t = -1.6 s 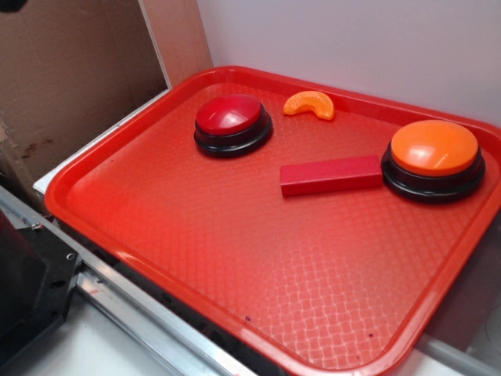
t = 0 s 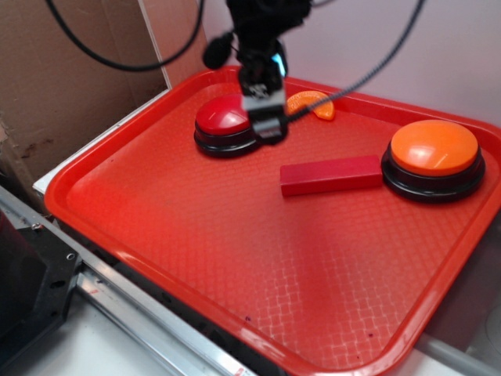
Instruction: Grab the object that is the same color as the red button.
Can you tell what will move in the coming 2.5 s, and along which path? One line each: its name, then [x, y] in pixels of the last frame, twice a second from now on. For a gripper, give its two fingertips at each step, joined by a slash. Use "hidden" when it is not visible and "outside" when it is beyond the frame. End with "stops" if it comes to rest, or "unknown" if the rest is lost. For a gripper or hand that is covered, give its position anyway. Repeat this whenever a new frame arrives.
red rectangular block: [332, 175] [332, 175] [332, 175] [332, 175] [333, 175] [301, 148]
robot's right gripper: [279, 78]/[280, 123] [317, 136]/[322, 179] [326, 163]/[332, 206] [333, 169]/[340, 208] [329, 172]/[336, 200] [283, 134]/[298, 158]

